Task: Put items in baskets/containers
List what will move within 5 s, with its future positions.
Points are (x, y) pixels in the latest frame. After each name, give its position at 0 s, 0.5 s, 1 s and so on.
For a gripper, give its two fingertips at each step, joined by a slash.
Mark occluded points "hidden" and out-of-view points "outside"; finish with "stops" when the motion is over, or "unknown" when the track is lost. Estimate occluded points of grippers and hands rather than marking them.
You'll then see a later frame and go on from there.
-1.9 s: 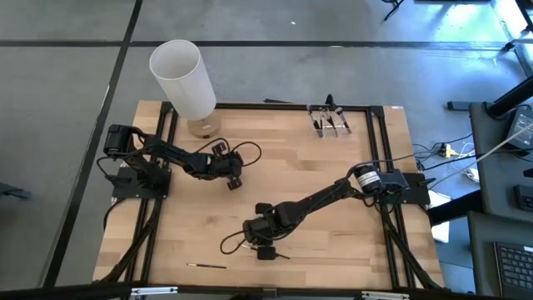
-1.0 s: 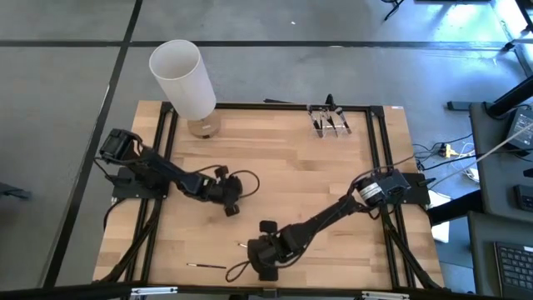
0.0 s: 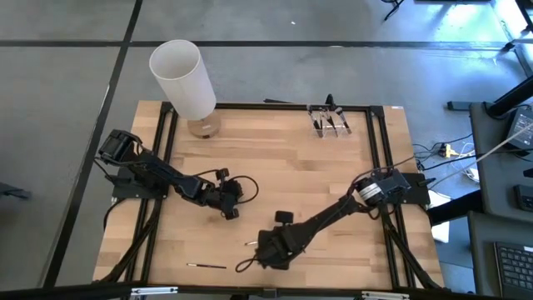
dark-handled makeup brush: hidden (294, 237) (291, 239) (291, 239) (289, 239) (296, 235) (300, 215) hidden hidden hidden hidden
robot's right gripper: (277, 238)/(278, 235) (293, 225)/(295, 221) (287, 227)/(292, 218) (281, 233)/(286, 225) (282, 234)/(287, 227) (288, 231)/(288, 230) (287, 215)/(287, 214) (317, 150)/(318, 149) (321, 111)/(322, 110) (324, 109)/(325, 109) (312, 120)/(319, 116)

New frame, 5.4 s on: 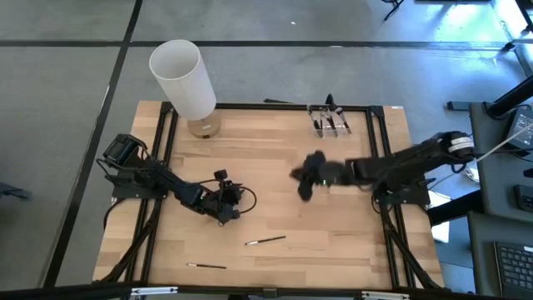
black makeup brush with silver ferrule: (266, 240) hidden hidden hidden hidden (289, 210) (289, 210) (289, 210) hidden hidden hidden
robot's left gripper: (243, 184)/(244, 189) (248, 188)/(250, 193) (247, 191)/(248, 196) (246, 191)/(247, 196) (246, 191)/(247, 197) (245, 191)/(246, 196) (245, 181)/(247, 186) (246, 183)/(248, 188) (244, 179)/(245, 184) (242, 169)/(243, 173) (249, 162)/(250, 167)
robot's right gripper: (290, 174)/(291, 171) (263, 234)/(263, 230) (253, 246)/(252, 242) (261, 241)/(261, 240) (274, 219)/(274, 219) (300, 151)/(300, 151) (292, 189)/(292, 187) (287, 214)/(286, 208) (286, 217)/(285, 213) (285, 212)/(285, 211) (287, 208)/(287, 207)

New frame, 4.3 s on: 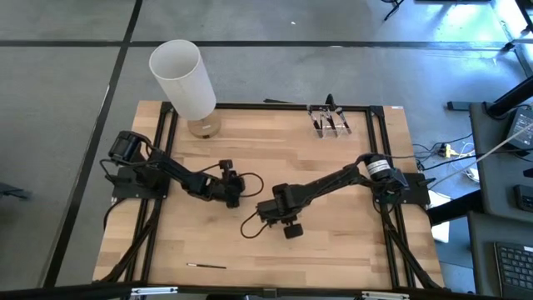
robot's left gripper: (243, 175)/(244, 179) (245, 162)/(246, 167) (251, 162)/(251, 167) (244, 166)/(245, 170) stops
robot's right gripper: (285, 214)/(285, 212) (285, 211)/(285, 211) (287, 179)/(287, 179) (292, 148)/(292, 148) (285, 188)/(286, 184) (287, 195)/(287, 191) (290, 190)/(290, 190) (299, 152)/(299, 152) (286, 177)/(287, 175) (280, 182)/(280, 182) (282, 187)/(282, 185)

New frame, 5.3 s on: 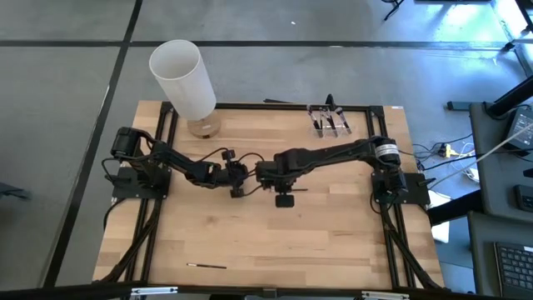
black makeup brush with silver ferrule: (289, 190) (289, 190) (289, 190) (288, 191) (289, 191) (289, 198) (290, 204) (290, 205) stops
robot's left gripper: (245, 169)/(246, 173) (244, 169)/(245, 174) (244, 168)/(245, 173) (244, 168)/(245, 173) (243, 168)/(244, 173) (238, 168)/(239, 172) (223, 158)/(225, 162) stops
robot's right gripper: (279, 186)/(279, 183) (280, 190)/(280, 184) (282, 191)/(282, 188) (282, 191)/(282, 190) (281, 190)/(281, 190) (279, 188)/(279, 187) (294, 192)/(294, 188) (292, 202)/(293, 196) (287, 211)/(286, 206) (286, 215)/(286, 212) (285, 209)/(285, 208)

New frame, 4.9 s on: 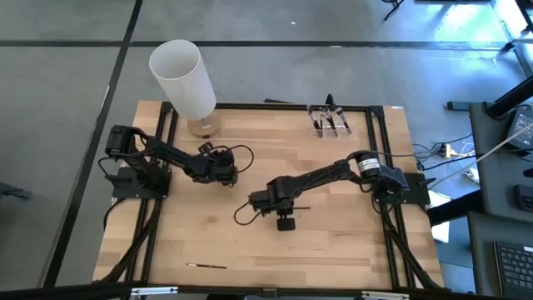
black makeup brush with silver ferrule: (291, 208) (273, 208) hidden hidden hidden hidden hidden hidden (327, 121) stops
robot's left gripper: (220, 156)/(222, 160) (219, 157)/(222, 161) (216, 158)/(219, 162) (217, 157)/(220, 160) (218, 157)/(220, 161) (218, 157)/(220, 161) (218, 157)/(220, 161) (227, 166)/(229, 171) (209, 232)/(208, 237) (196, 266)/(195, 272) (191, 262)/(190, 269)
robot's right gripper: (287, 211)/(287, 210) (267, 208)/(267, 207) (286, 172)/(286, 171) (316, 115)/(317, 114) (325, 112)/(326, 111) (323, 117)/(329, 113) (302, 134)/(306, 130) (289, 156)/(291, 151) (285, 164)/(288, 159) (270, 181)/(272, 175) (270, 186)/(272, 181)

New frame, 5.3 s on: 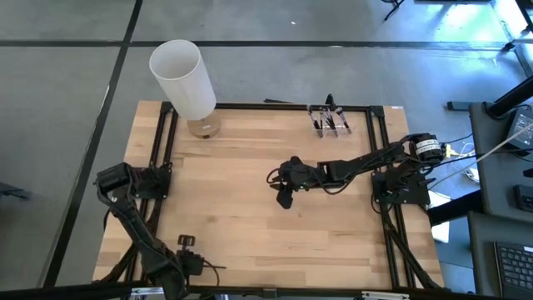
thin black makeup brush: (207, 266) (221, 252) (245, 229) (263, 217) (275, 211) (258, 183) hidden hidden hidden hidden hidden
robot's left gripper: (192, 259)/(192, 263) (207, 248)/(207, 249) (234, 219)/(234, 219) (251, 210)/(251, 210) (261, 210)/(261, 210) (262, 206)/(262, 206) (224, 173)/(224, 173) (213, 155)/(216, 158) (229, 134)/(234, 138) (233, 122)/(238, 126) (229, 116)/(234, 120)
robot's right gripper: (270, 186)/(272, 181) (270, 189)/(272, 183) (267, 212)/(267, 207) (268, 215)/(268, 209) (270, 216)/(269, 210) (270, 206)/(270, 199) (262, 177)/(263, 169) (262, 190)/(263, 183) (264, 196)/(264, 189) (269, 199)/(269, 192) (271, 201)/(271, 193)

